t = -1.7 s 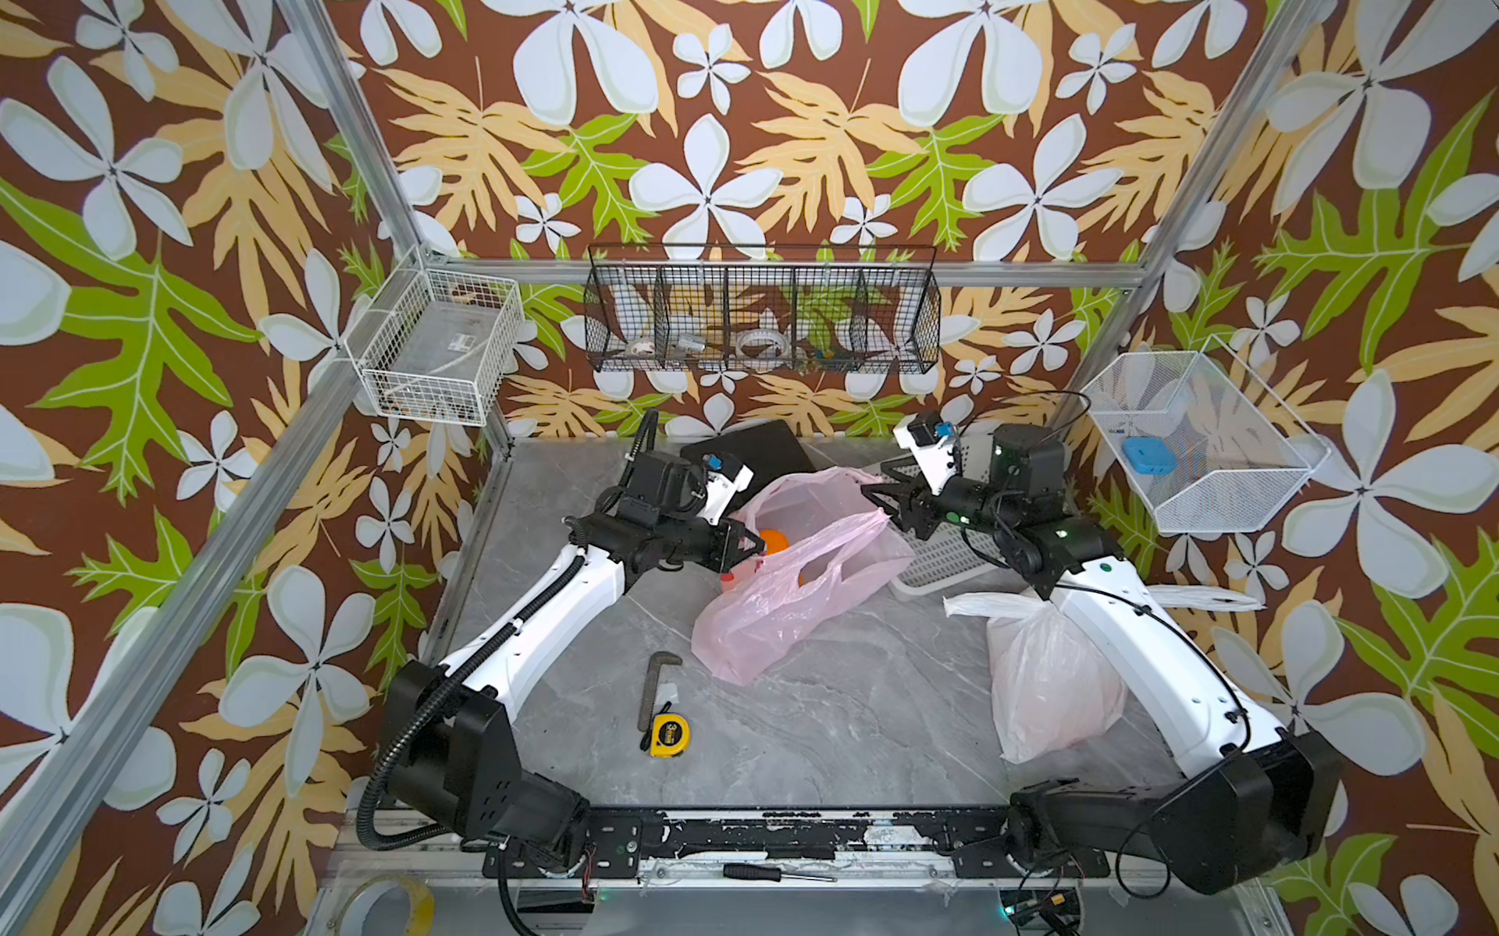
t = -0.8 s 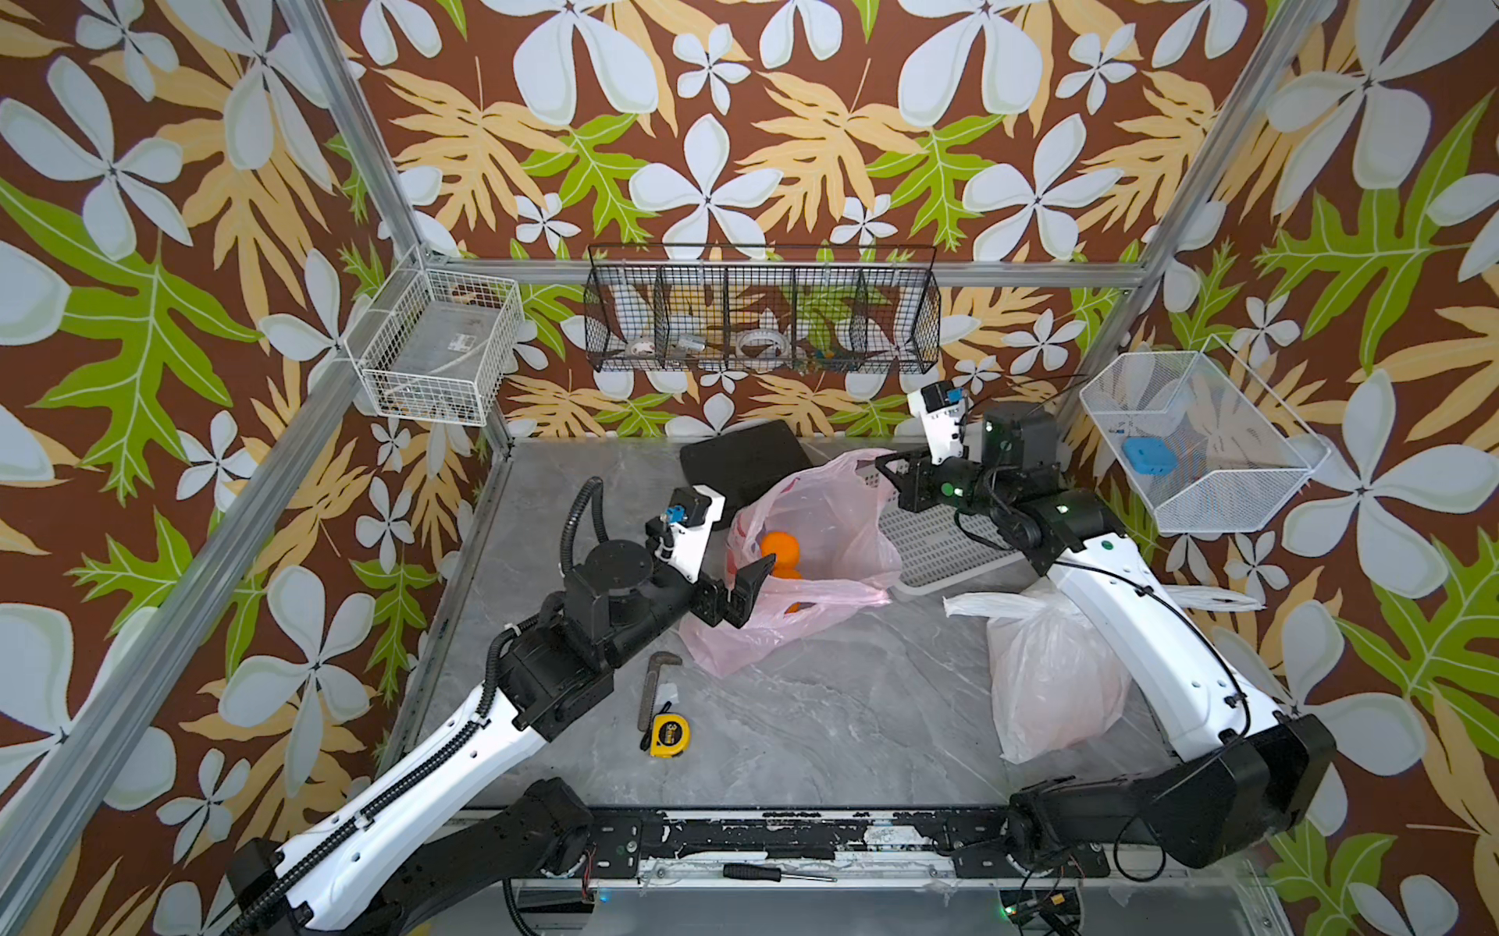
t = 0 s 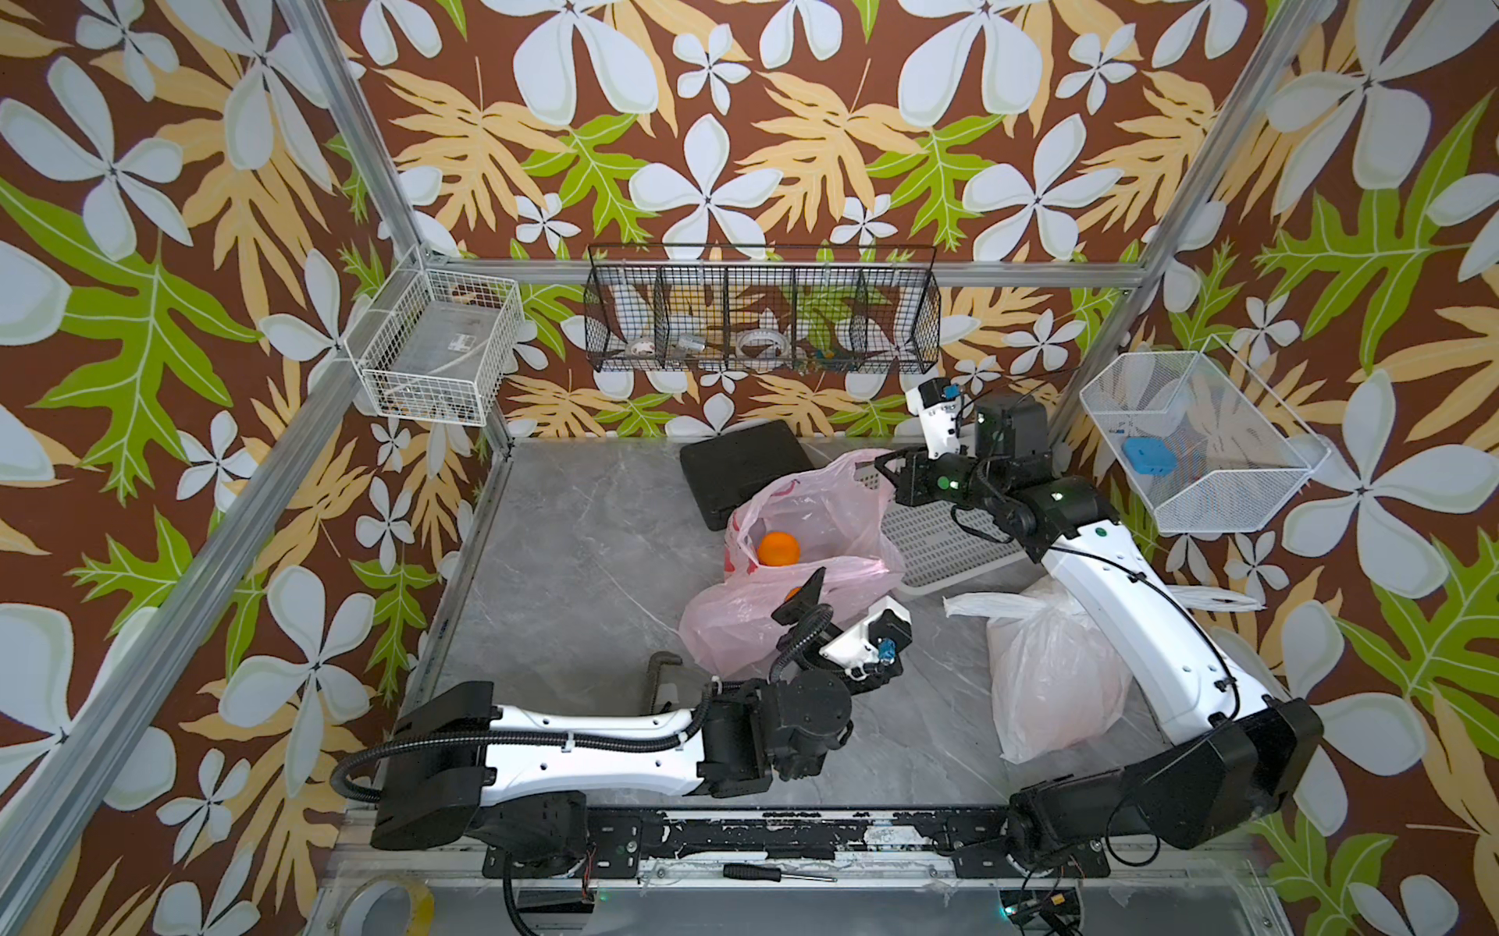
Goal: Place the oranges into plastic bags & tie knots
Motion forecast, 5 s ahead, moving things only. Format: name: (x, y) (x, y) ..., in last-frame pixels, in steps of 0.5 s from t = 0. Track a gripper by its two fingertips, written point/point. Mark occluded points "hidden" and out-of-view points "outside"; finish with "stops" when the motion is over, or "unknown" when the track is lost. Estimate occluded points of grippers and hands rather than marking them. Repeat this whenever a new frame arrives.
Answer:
pink plastic bag: (796, 566) (796, 565) (796, 564) (802, 579) (809, 600) (808, 603) (805, 602) (802, 602) (800, 601) (803, 607) (813, 622)
orange 1: (778, 550) (780, 550) (782, 550) (789, 598) (797, 663) (797, 676) (796, 675) (794, 674) (794, 674) (801, 678) (820, 688)
robot's left gripper: (821, 570)/(881, 616) (791, 561)/(837, 582) (806, 564)/(811, 567) (773, 517)/(776, 519) (761, 518)/(763, 521) (744, 511)/(745, 514) (743, 518)/(744, 521) (742, 521)/(742, 524) (742, 522)/(742, 524) (741, 530)/(742, 533) (740, 535)/(742, 555)
robot's right gripper: (877, 462)/(878, 462) (874, 466)/(875, 466) (875, 465)/(876, 465) (898, 457)/(899, 457) (865, 517)/(878, 513) (891, 519)/(935, 472) (911, 499)/(922, 437) (868, 515)/(865, 454) (857, 521)/(853, 483) (872, 482)/(872, 480) (886, 501)/(887, 500)

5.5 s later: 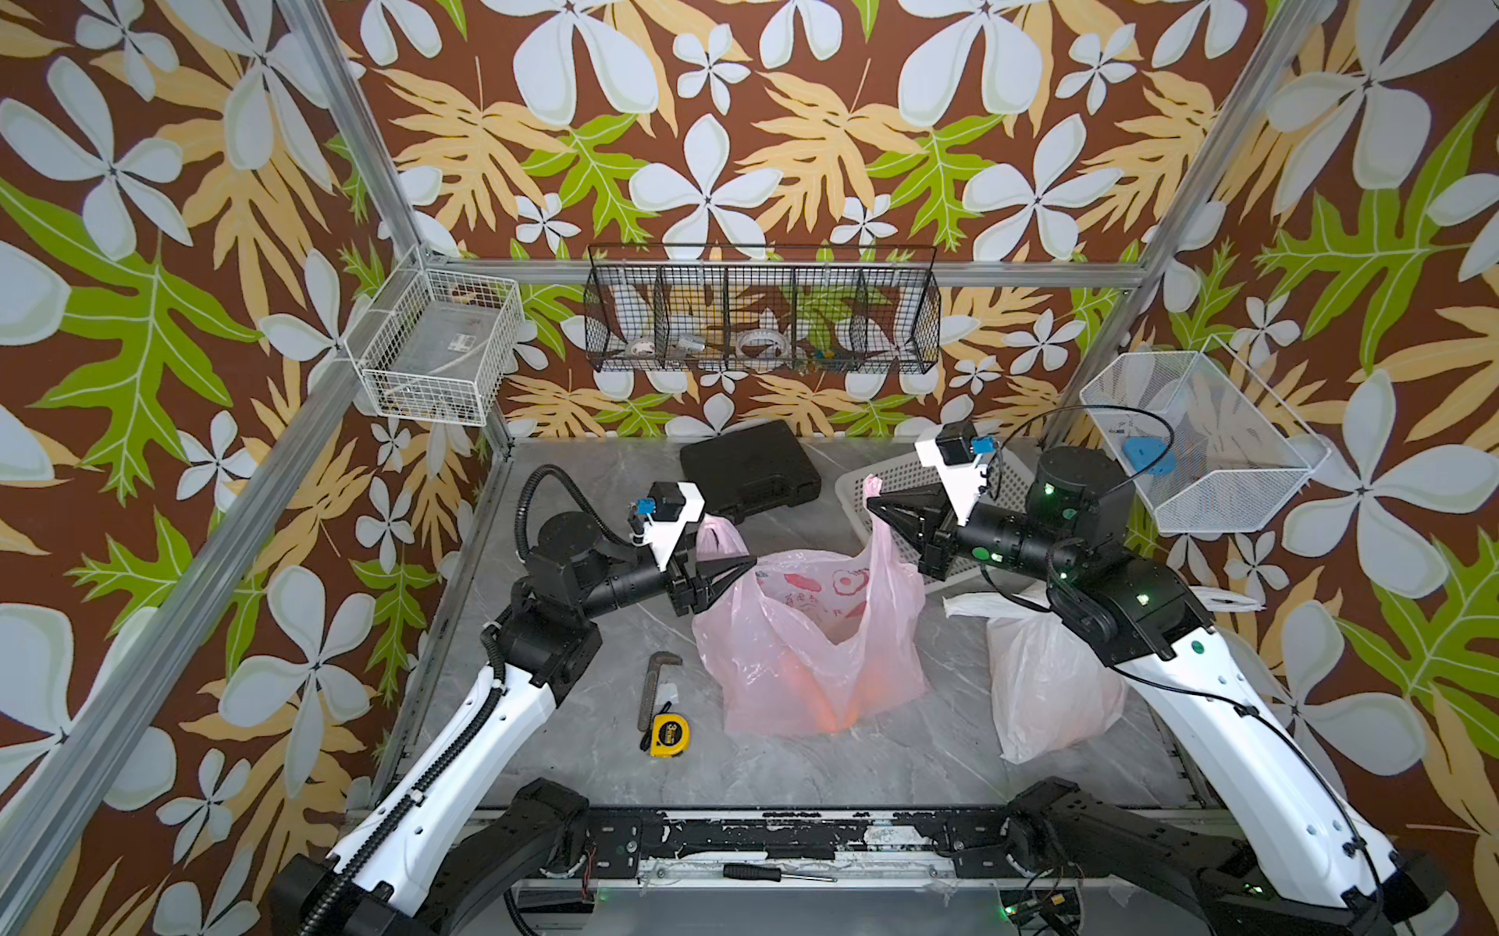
orange 1: (815, 702) (815, 701) (815, 700) (812, 697) (808, 695) (785, 662) (794, 641) stops
robot's left gripper: (732, 521)/(754, 558) (714, 537)/(742, 563) (693, 542)/(751, 573) (695, 559)/(754, 577) (729, 569)/(733, 570) (799, 573)/(800, 576) (802, 612)/(802, 615) (794, 609)/(794, 612) stops
robot's right gripper: (869, 502)/(870, 501) (868, 501)/(868, 500) (866, 499)/(867, 498) (865, 499)/(866, 498) (873, 498)/(874, 497) (862, 515)/(863, 514) (797, 537)/(798, 534) (839, 552)/(857, 500) (859, 576)/(877, 516) (862, 625)/(874, 569) (865, 593)/(869, 575)

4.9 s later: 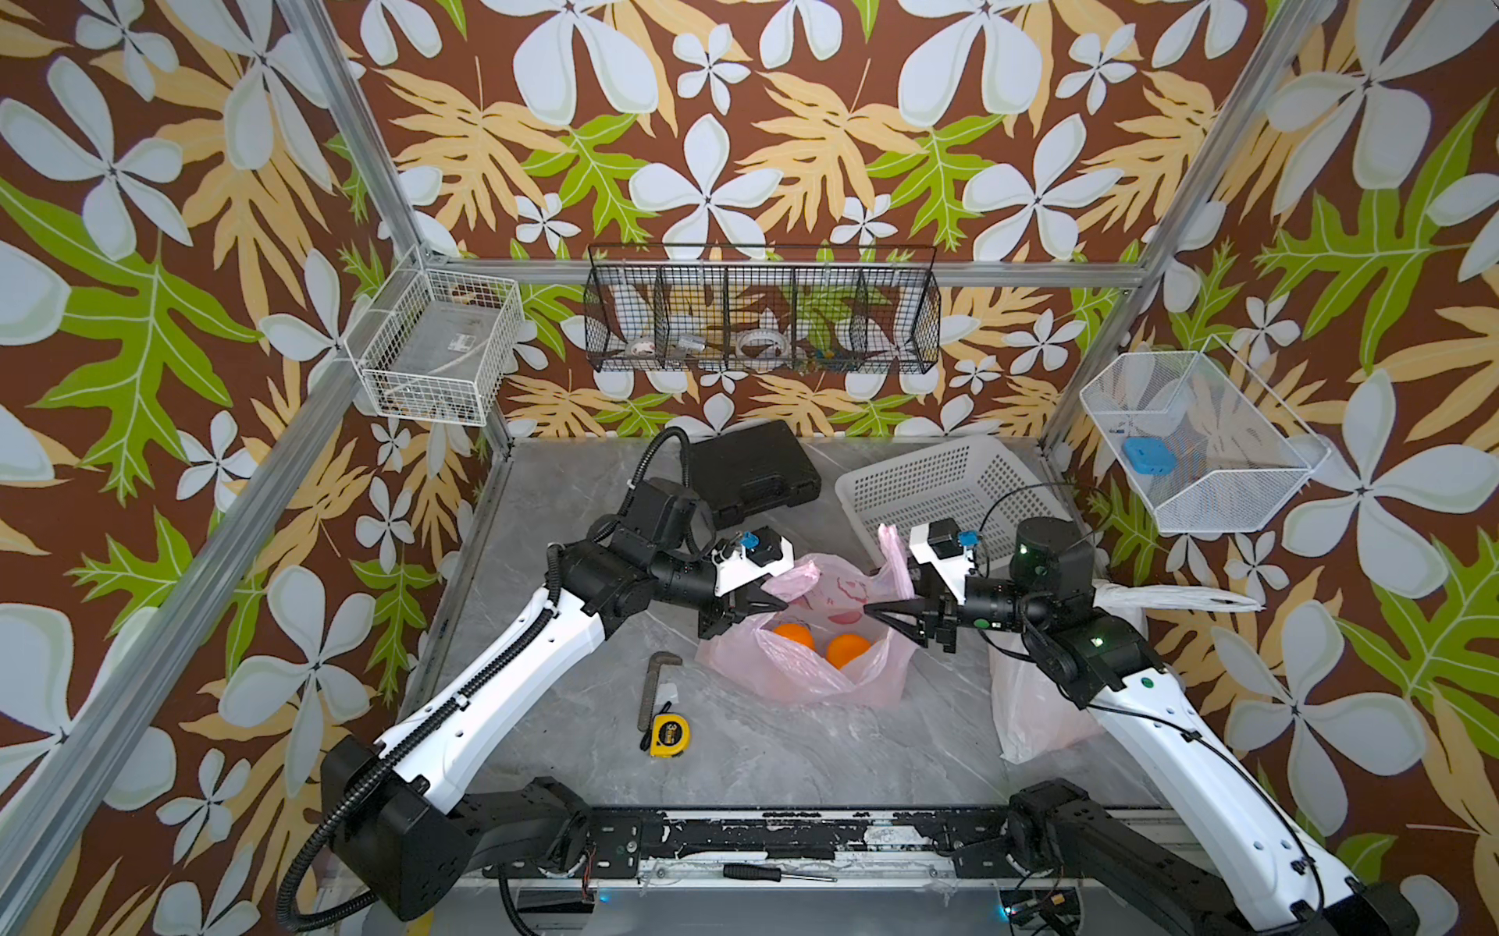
robot's left gripper: (786, 605)/(786, 607) (801, 612)/(801, 615) (794, 585)/(796, 625) (761, 584)/(767, 623) (788, 595)/(788, 598) (797, 591)/(796, 623) (799, 588)/(798, 624) (796, 588)/(796, 627) (800, 580)/(799, 630) (801, 590)/(801, 614) (798, 594)/(798, 618)
robot's right gripper: (865, 607)/(871, 576) (834, 588)/(834, 586) (828, 584)/(828, 583) (827, 580)/(827, 579) (805, 585)/(806, 584) (794, 605)/(794, 604) (781, 620)/(781, 619) (788, 624)/(788, 623) (773, 629)/(773, 628) stops

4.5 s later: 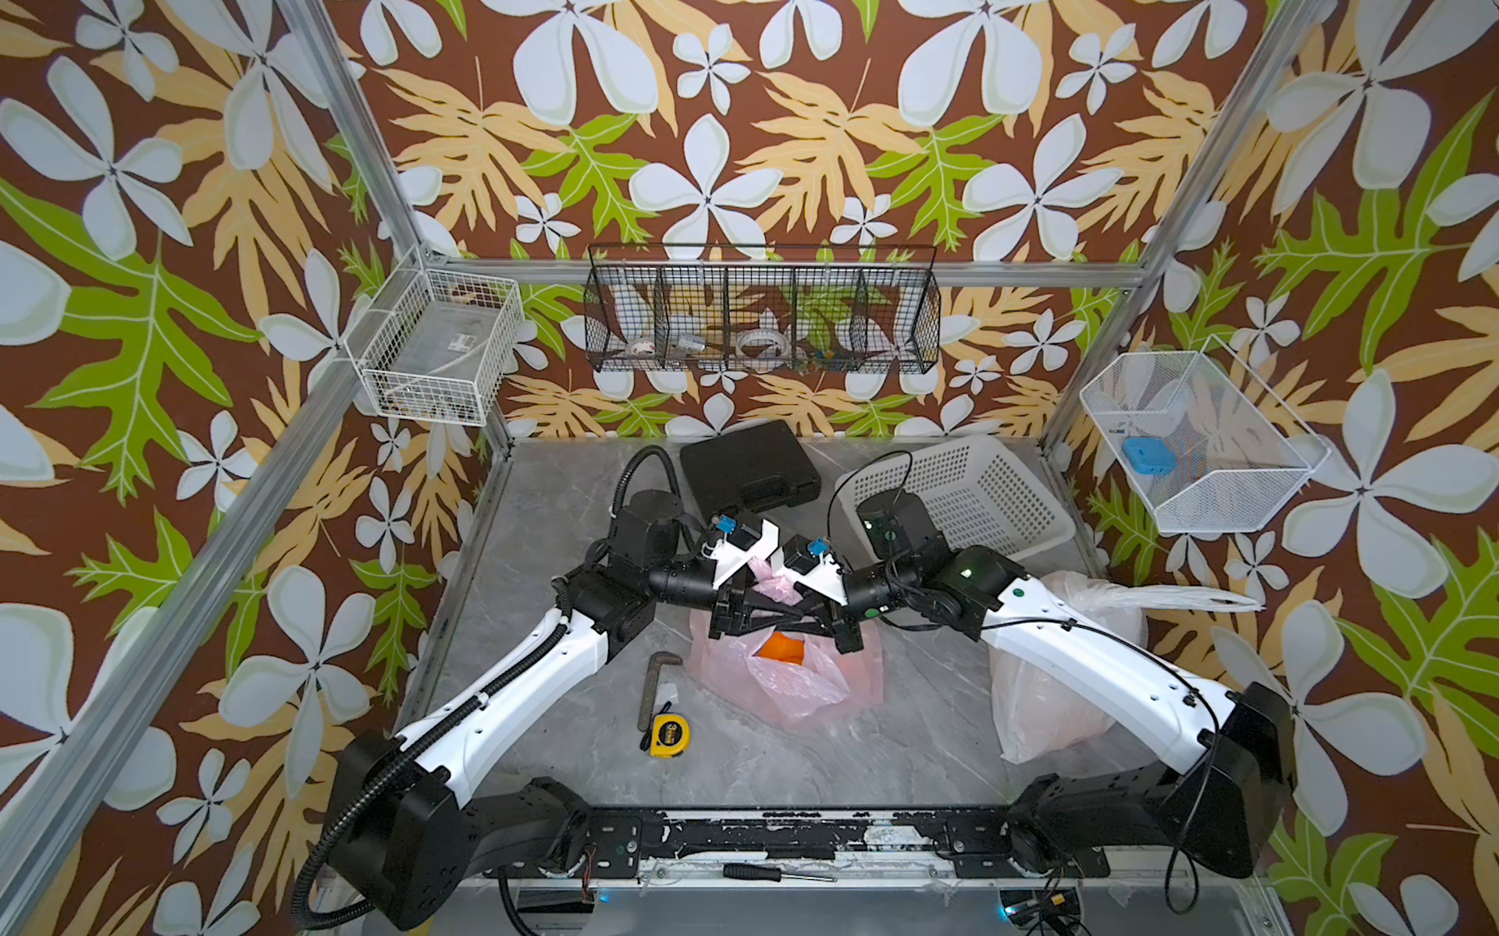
robot's left gripper: (801, 590)/(801, 614) (798, 594)/(798, 618) (800, 577)/(801, 603) (801, 590)/(801, 592) (799, 581)/(799, 582) (799, 578)/(799, 580) (798, 582)/(800, 594) stops
robot's right gripper: (770, 627)/(770, 626) (772, 627)/(772, 626) (774, 631)/(774, 630) (774, 626)/(774, 624) (789, 619)/(808, 551) (764, 585)/(776, 551) (791, 568)/(792, 566) (815, 563)/(816, 561) (822, 551)/(823, 550) (834, 592)/(872, 544) (822, 600)/(857, 552)

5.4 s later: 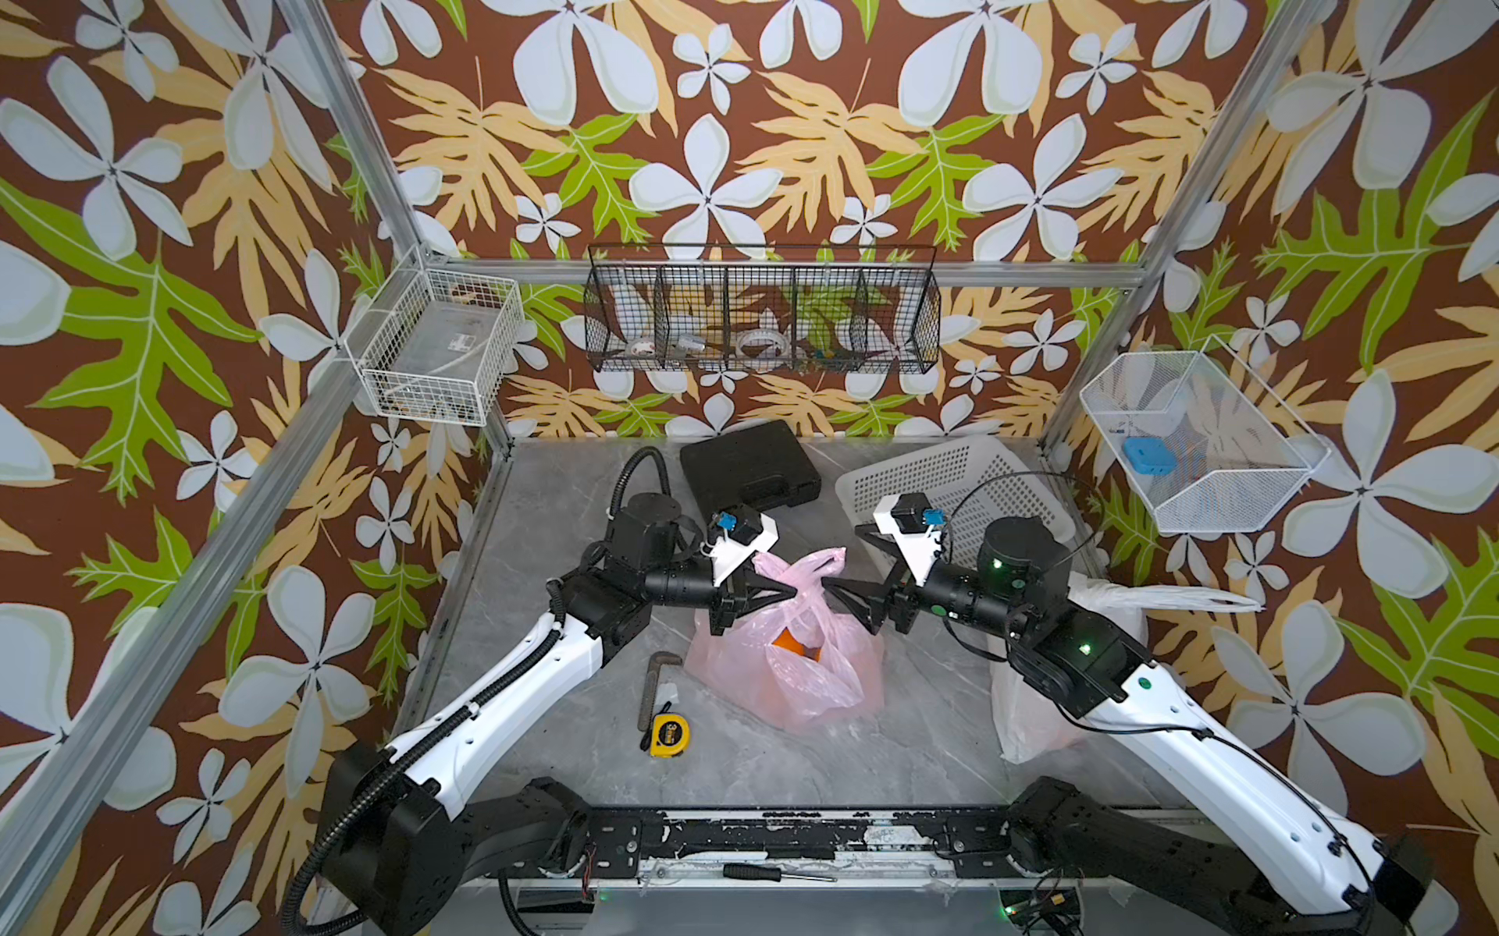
robot's left gripper: (795, 590)/(795, 592) (794, 601)/(794, 603) (795, 602)/(796, 604) (795, 603)/(795, 605) (792, 587)/(795, 616) (789, 579)/(794, 609) (790, 581)/(796, 609) (788, 579)/(793, 603) (805, 574)/(812, 605) (808, 559)/(816, 585) (814, 532)/(830, 552)
robot's right gripper: (822, 582)/(853, 534) (836, 584)/(841, 508) (831, 602)/(821, 554) (829, 585)/(826, 572) (815, 570)/(815, 569) (813, 571)/(813, 571) (805, 567)/(806, 567) (827, 577)/(828, 577) (833, 578)/(833, 579) (833, 582)/(834, 582) (828, 590)/(829, 591)

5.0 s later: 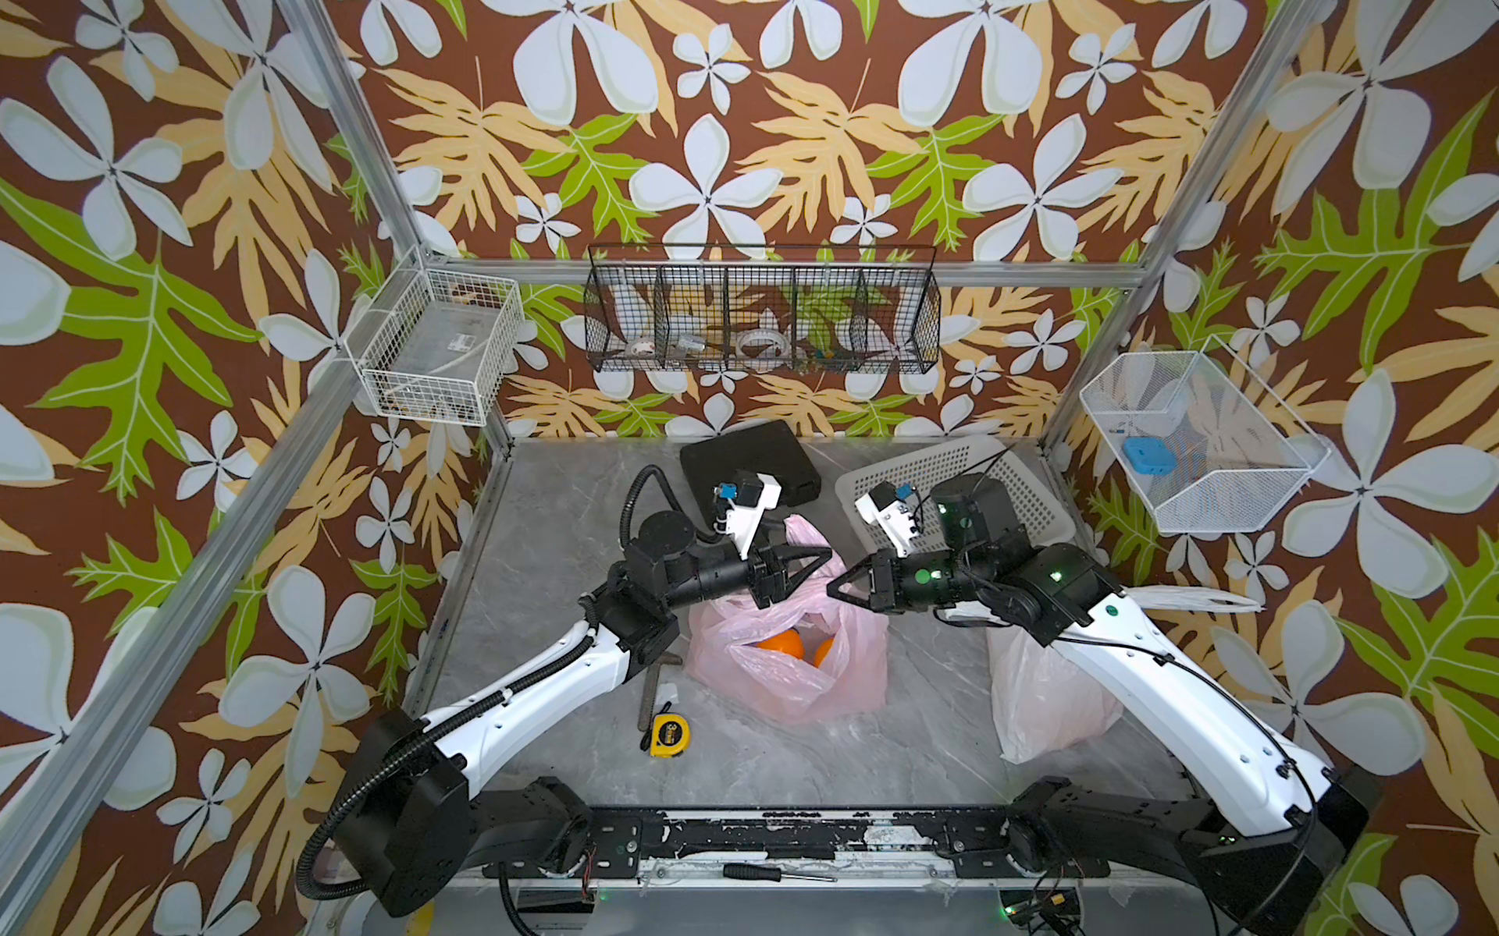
robot's left gripper: (814, 532)/(830, 552) (819, 532)/(846, 549) (837, 547)/(838, 548) (842, 579)/(847, 597) (830, 574)/(837, 593) (821, 572)/(833, 598) (814, 574)/(824, 592) (807, 578)/(808, 580) (823, 553)/(824, 555) stops
robot's right gripper: (828, 590)/(829, 591) (829, 590)/(830, 590) (841, 579)/(841, 579) (846, 575)/(847, 575) (847, 572)/(848, 572) (844, 568)/(845, 568) (842, 571)/(843, 571) (861, 562)/(883, 547) (839, 610)/(869, 567) (811, 604)/(839, 559) (795, 601)/(805, 574)

